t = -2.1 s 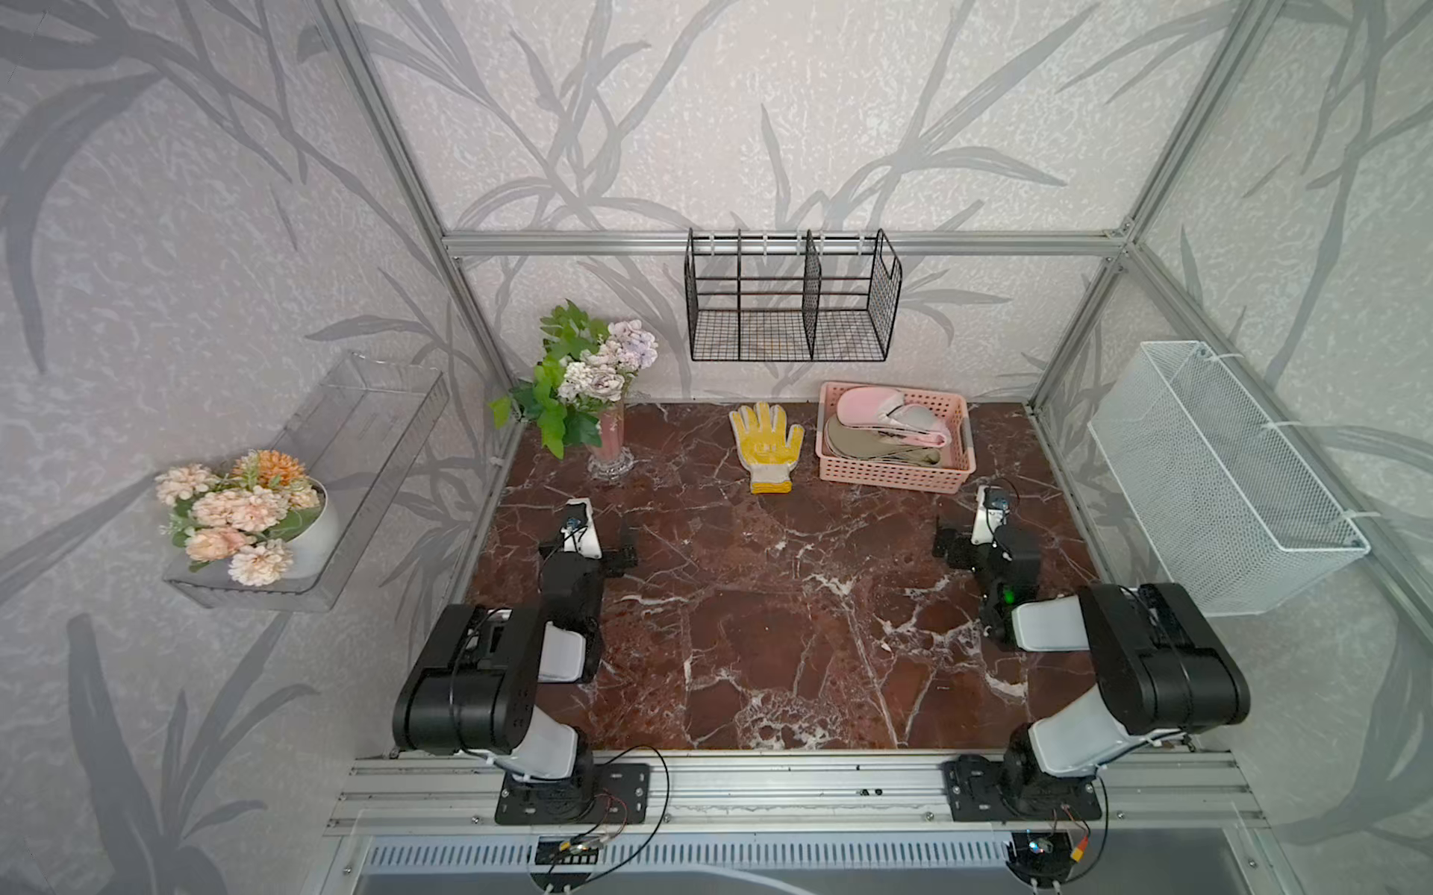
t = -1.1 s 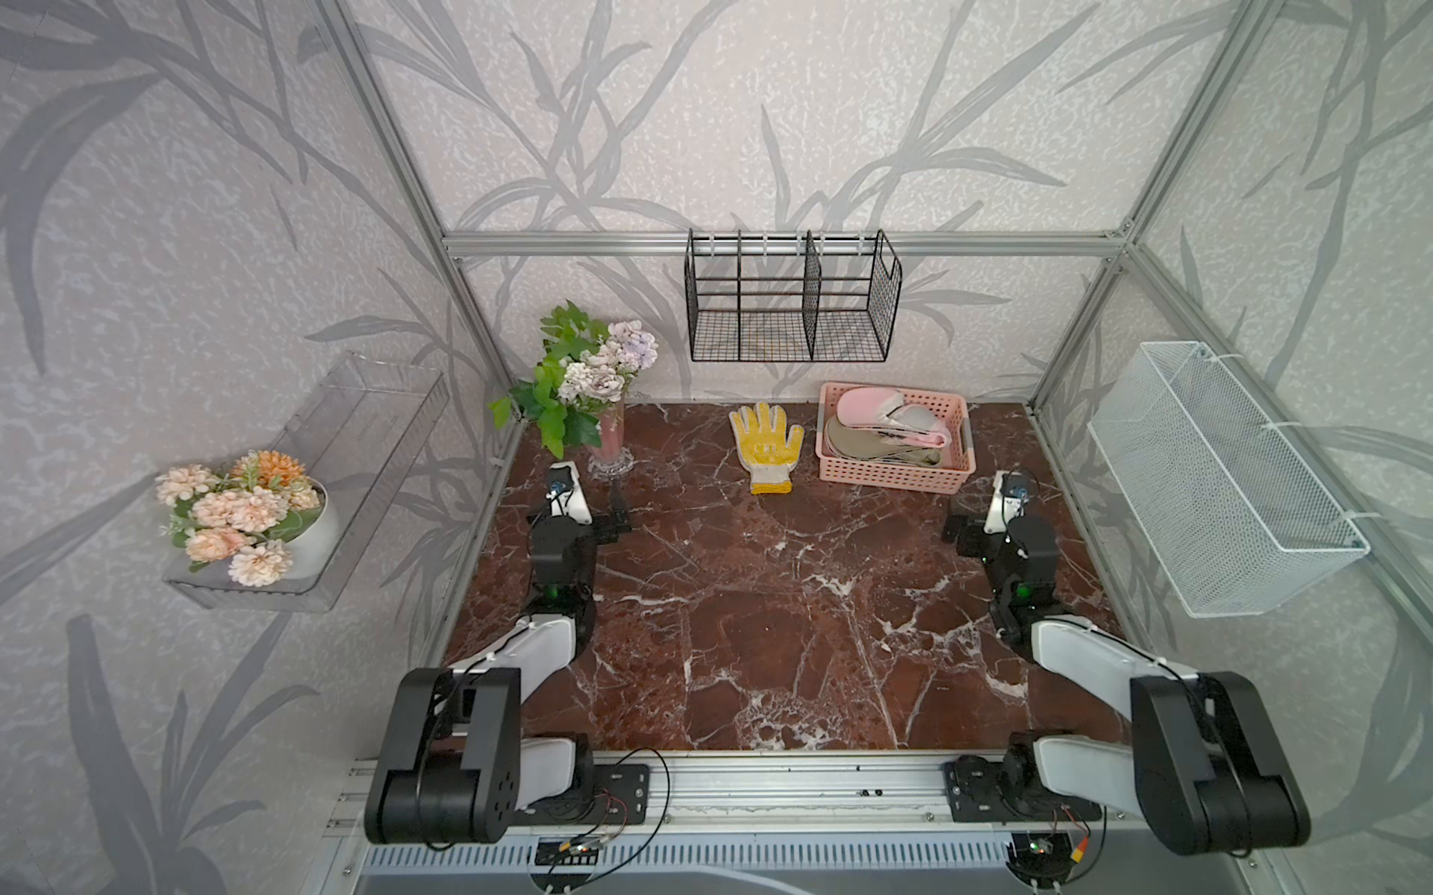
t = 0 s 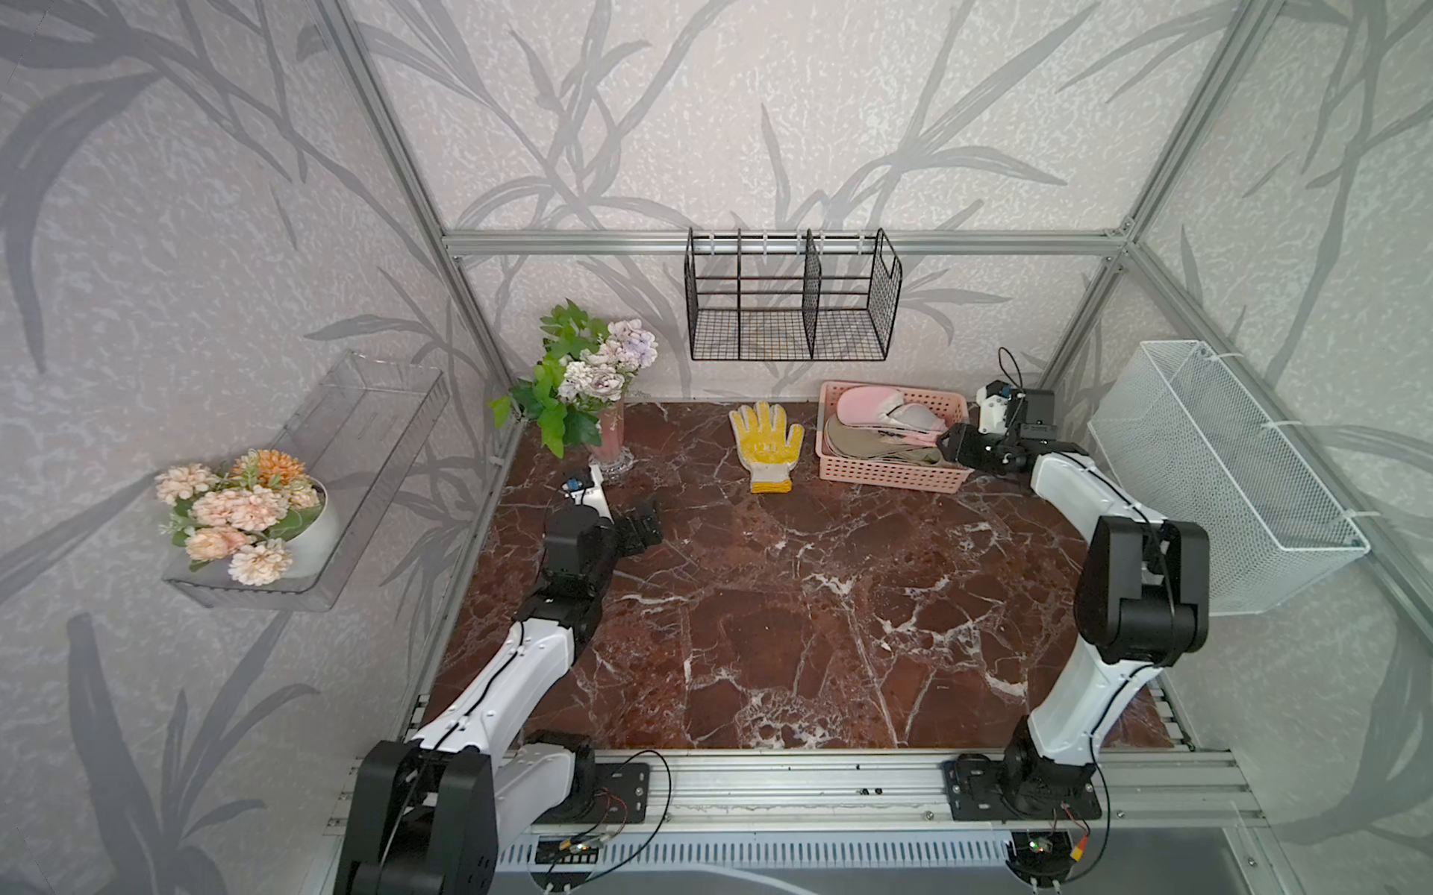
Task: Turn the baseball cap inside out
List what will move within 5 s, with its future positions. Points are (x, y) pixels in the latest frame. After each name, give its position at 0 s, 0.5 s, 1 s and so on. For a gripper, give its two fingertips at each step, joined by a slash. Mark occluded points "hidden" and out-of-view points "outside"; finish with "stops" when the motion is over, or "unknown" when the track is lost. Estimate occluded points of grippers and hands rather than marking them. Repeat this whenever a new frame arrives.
pink baseball cap: (891, 416) (891, 416) (917, 421) (899, 447) (852, 480) (841, 492) (833, 522) (824, 539) (817, 550) (815, 555) (822, 562)
left gripper: (654, 499)/(596, 490) (659, 499)/(601, 490) (720, 497)/(670, 483) (779, 504)/(739, 485) (820, 513)/(790, 491) (813, 508)/(801, 501) (816, 525)/(809, 520) (805, 538)/(800, 534) (795, 544)/(790, 539) (797, 548)/(793, 544) (804, 555)/(799, 550)
right gripper: (936, 443)/(967, 423) (936, 436)/(950, 425) (944, 404)/(950, 399) (913, 411)/(918, 406) (863, 445)/(867, 439) (853, 467)/(857, 460) (841, 508)/(846, 501) (867, 520)/(875, 506) (891, 526)/(905, 503) (837, 571)/(858, 544) (833, 541)/(842, 530)

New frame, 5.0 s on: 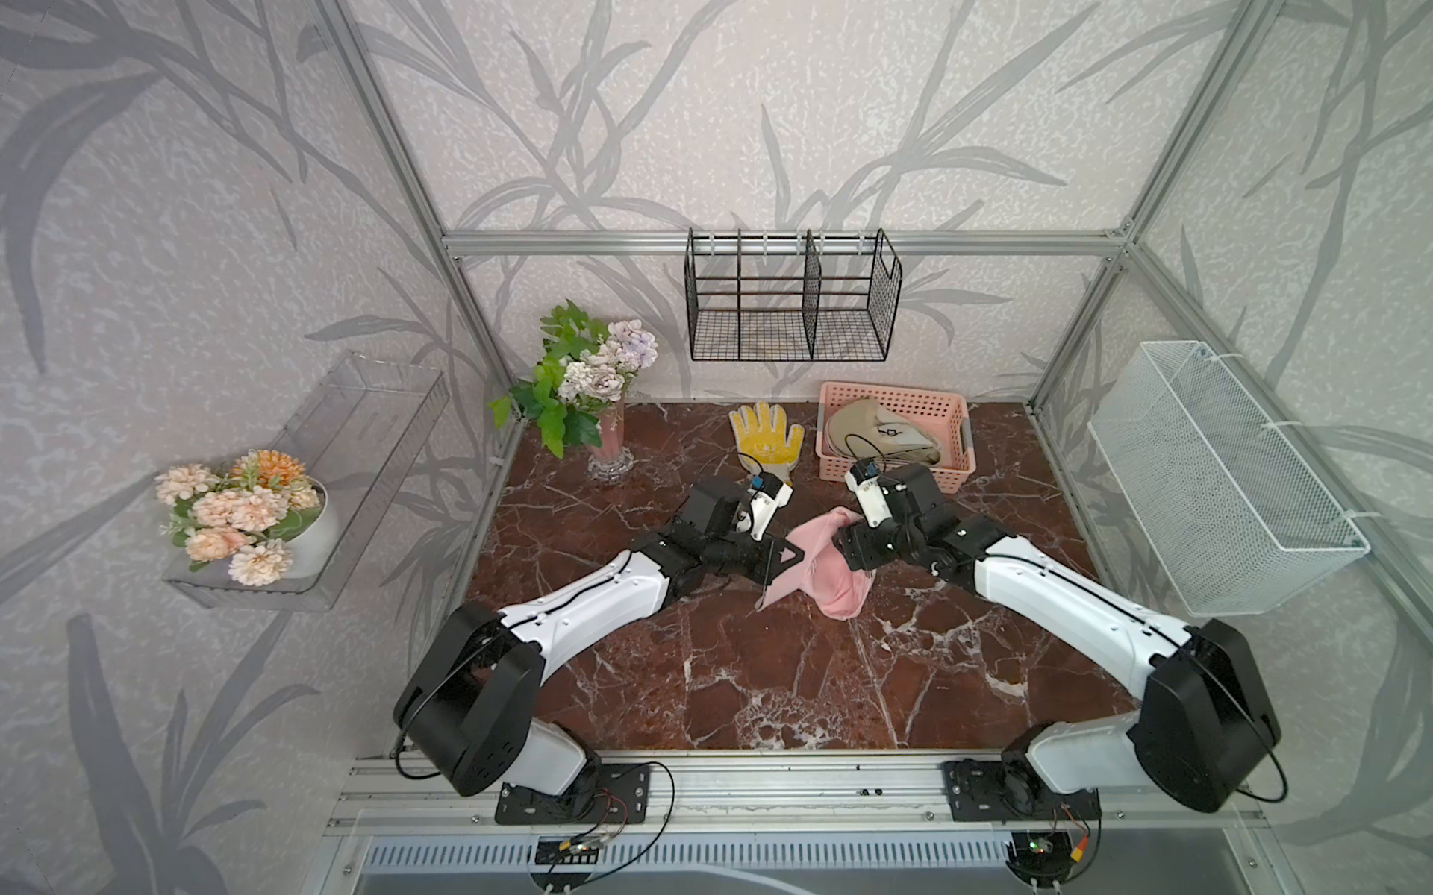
pink baseball cap: (822, 562) (823, 566) (822, 571) (818, 566) (815, 562) (815, 561) (815, 559) (807, 553) (791, 540) (787, 536) (775, 530)
left gripper: (804, 555)/(799, 550) (805, 572)/(801, 568) (799, 584)/(795, 580) (794, 579)/(790, 575) (790, 575)/(786, 570) (792, 573)/(787, 568) (795, 573)/(790, 568) (783, 565)/(778, 561) (761, 556)/(756, 551) (761, 548)/(757, 544) (761, 537)/(757, 533)
right gripper: (833, 541)/(842, 530) (844, 533)/(853, 521) (849, 533)/(858, 521) (850, 535)/(858, 526) (843, 546)/(850, 539) (816, 574)/(823, 563) (817, 564)/(822, 553) (819, 553)/(825, 543) (834, 540)/(839, 533) (839, 557)/(853, 546) (822, 582)/(853, 564)

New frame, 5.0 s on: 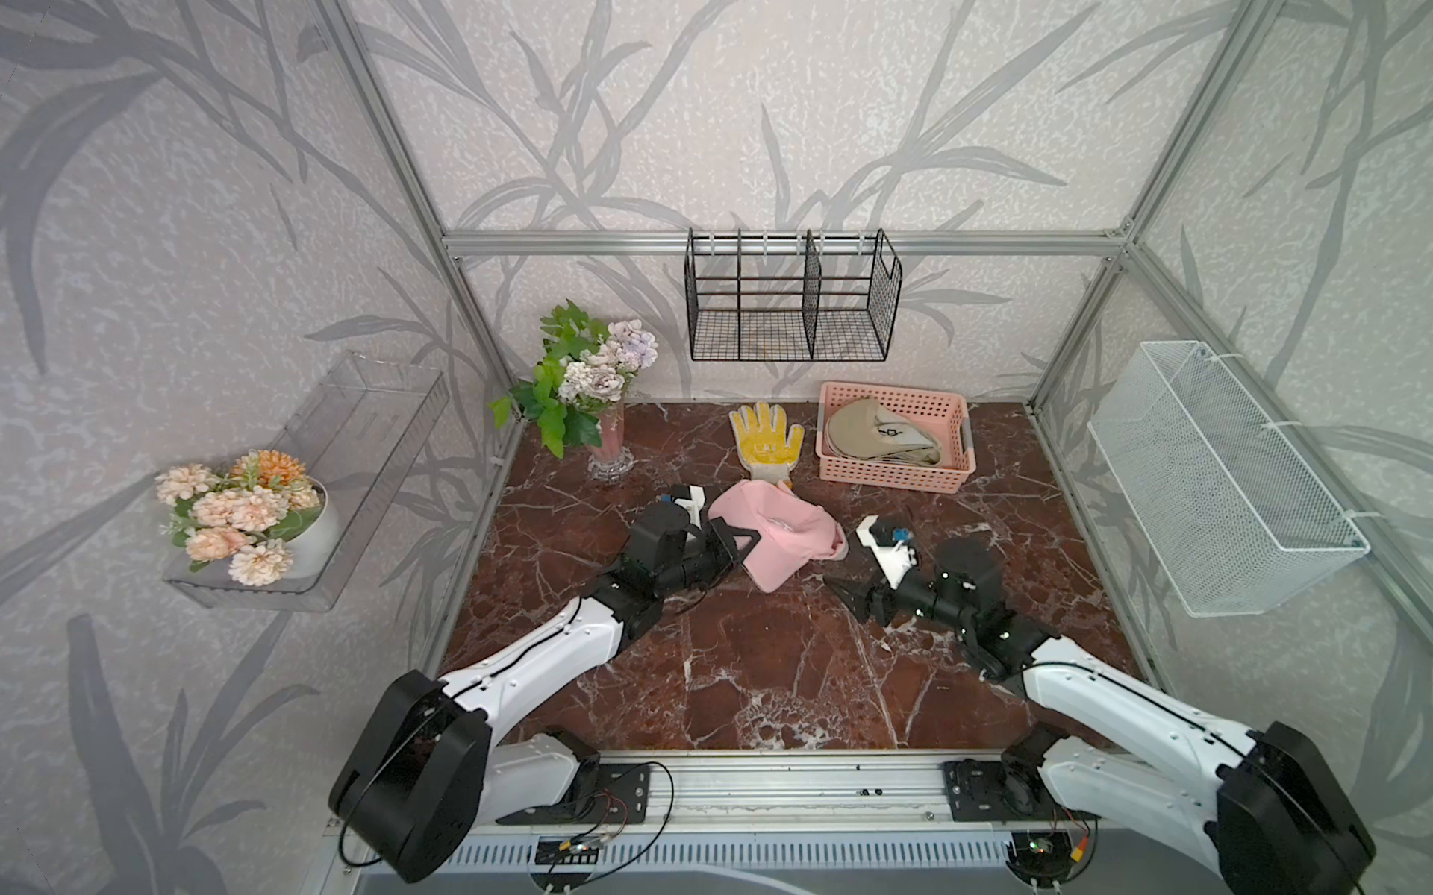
pink baseball cap: (775, 530) (786, 528) (781, 519) (797, 519) (799, 533) (800, 550) (793, 542) (781, 529) stops
left gripper: (761, 537)/(757, 533) (764, 530)/(759, 526) (761, 521)/(757, 517) (767, 508)/(757, 491) (764, 527)/(745, 502) (792, 523)/(771, 511) (788, 515)/(777, 508) (772, 503)/(766, 497) (764, 492)/(759, 488) stops
right gripper: (822, 582)/(853, 564) (802, 580)/(844, 539) (784, 564)/(804, 537) (790, 542)/(804, 523) (831, 538)/(840, 521) (831, 539)/(839, 531) (825, 546)/(831, 539) (813, 561)/(820, 553) (808, 576)/(817, 565) (810, 552)/(817, 545) (840, 511)/(847, 504)

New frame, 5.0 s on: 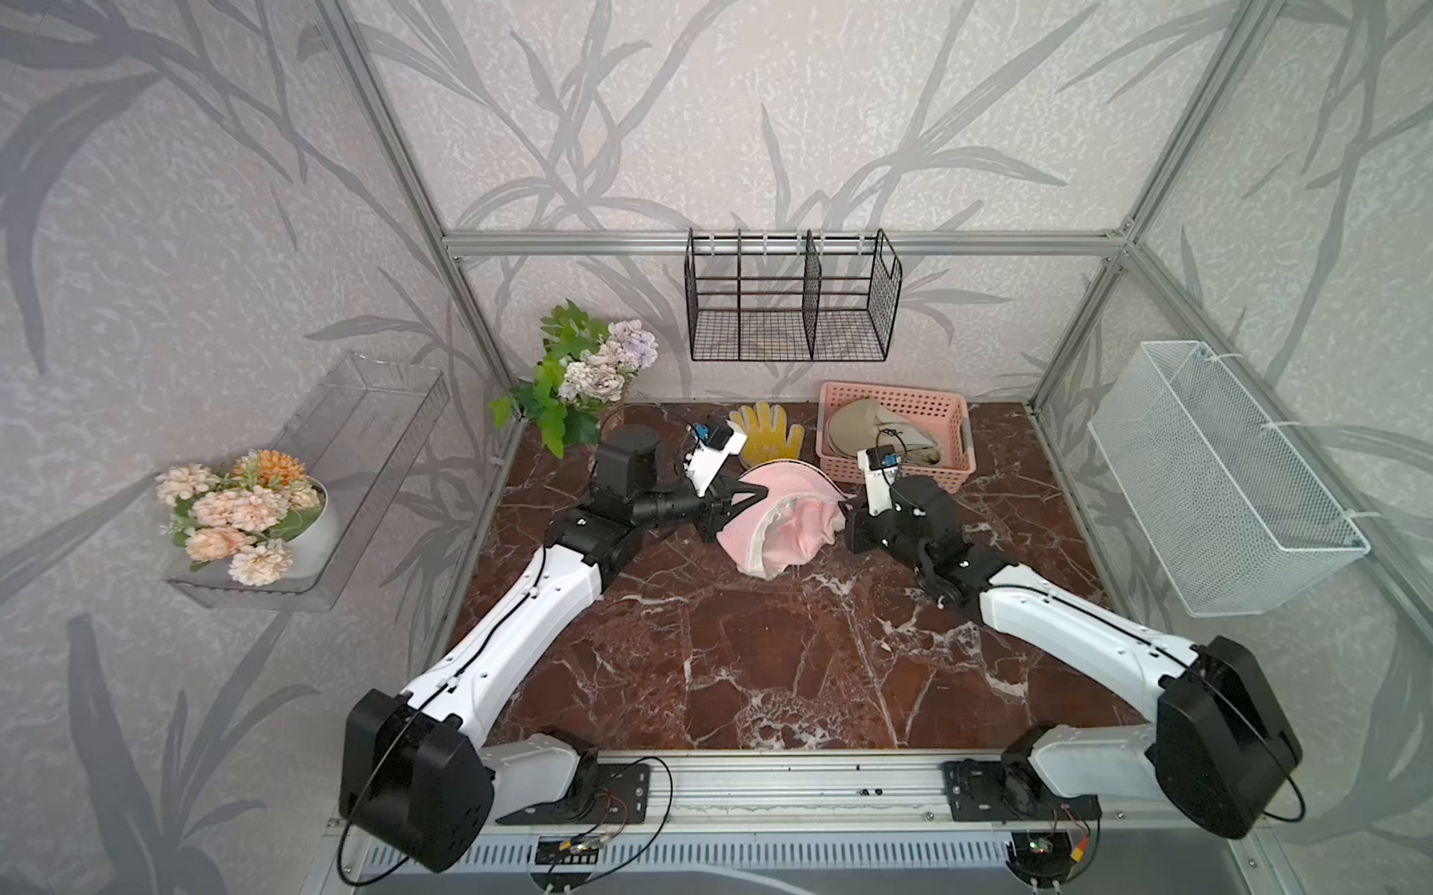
right gripper: (840, 510)/(846, 503) (843, 518)/(850, 507) (842, 535)/(849, 528) (820, 561)/(831, 554) (793, 589)/(813, 568) (778, 590)/(795, 571) (762, 597)/(774, 586) (775, 580)/(785, 572) (793, 540)/(804, 533) (777, 535)/(789, 523) (779, 550)/(792, 535)

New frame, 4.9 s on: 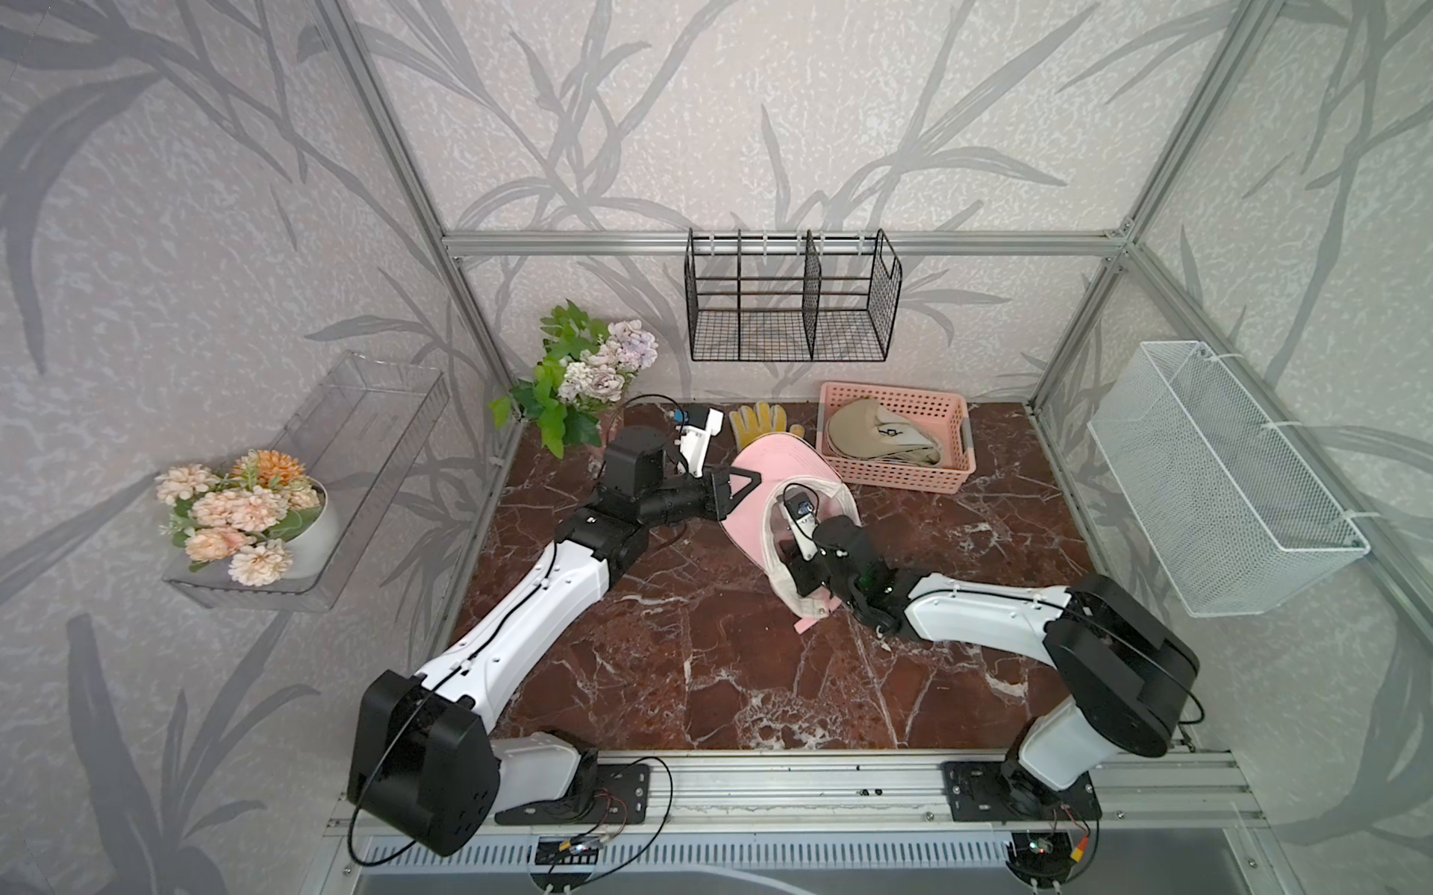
pink baseball cap: (790, 521) (790, 523) (790, 521) (788, 517) (788, 521) (786, 516) (797, 513) (791, 491) (794, 500) (795, 536) (723, 563)
left gripper: (761, 479)/(757, 474) (763, 480)/(758, 476) (761, 476)/(757, 472) (761, 475)/(757, 470) (759, 479)/(755, 474) (763, 475)/(758, 471) (779, 509)/(772, 502) (775, 531)/(762, 519) (785, 548)/(734, 517) (786, 570)/(722, 519) (747, 526)/(686, 511)
right gripper: (779, 550)/(793, 535) (779, 546)/(791, 535) (773, 549)/(784, 540) (775, 565)/(787, 552) (820, 549)/(831, 535) (855, 530)/(872, 505) (882, 515)/(900, 486) (874, 526)/(892, 490) (860, 524)/(876, 492) (826, 520)/(838, 510) (748, 542)/(757, 536)

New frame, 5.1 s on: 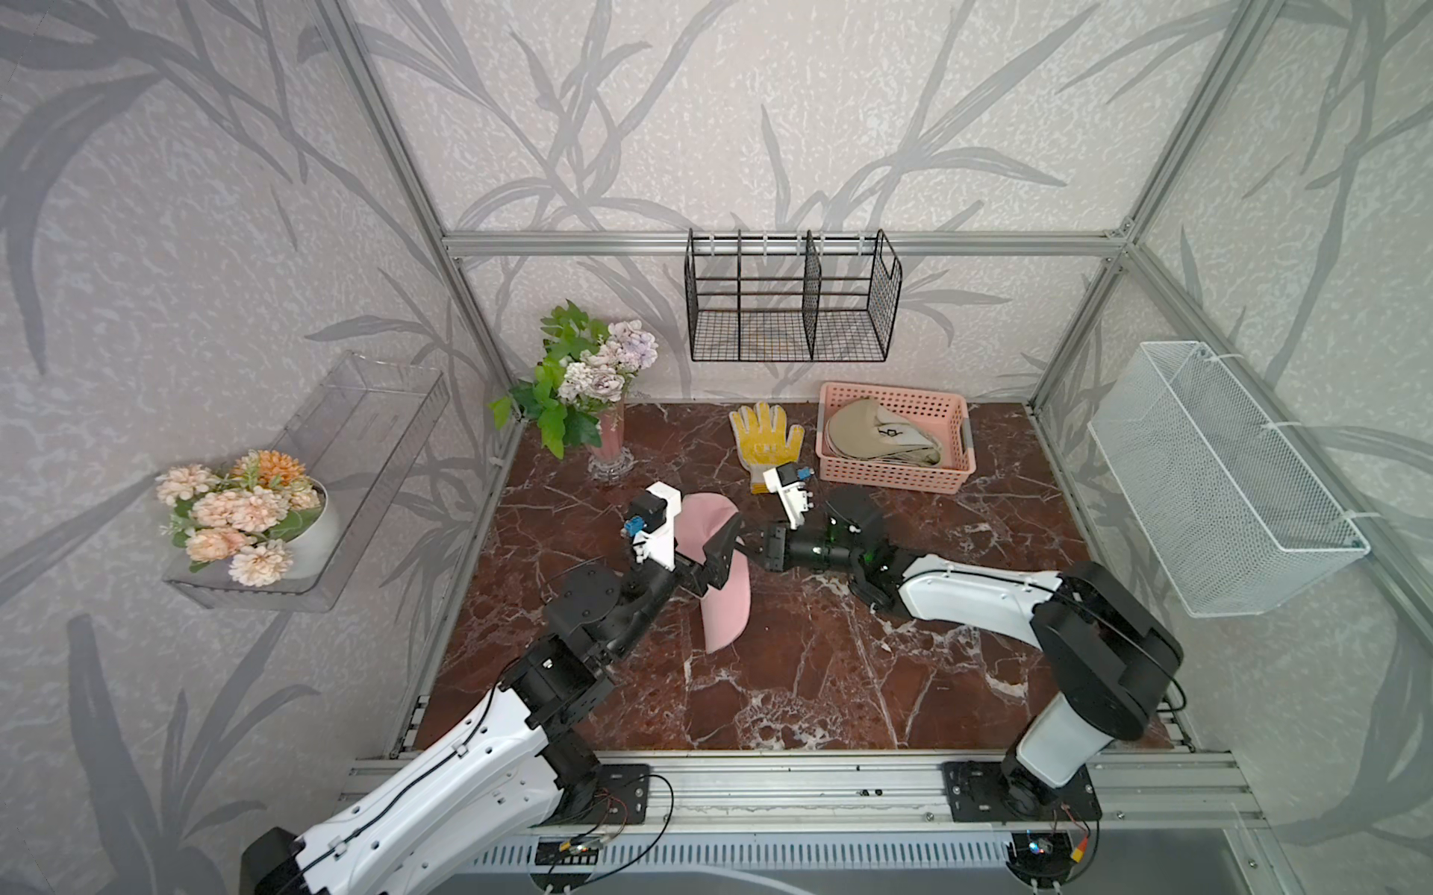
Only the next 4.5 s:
pink baseball cap: (712, 566) (701, 586) (683, 609) (672, 614) stops
right gripper: (737, 546)/(746, 539) (725, 564)/(734, 557) (719, 591)/(728, 584) (726, 586)/(744, 575) (817, 502)/(847, 490) (902, 450)/(923, 429) (915, 448)/(935, 424) (909, 439)/(932, 417) (909, 434)/(919, 422) (915, 407)/(922, 400)

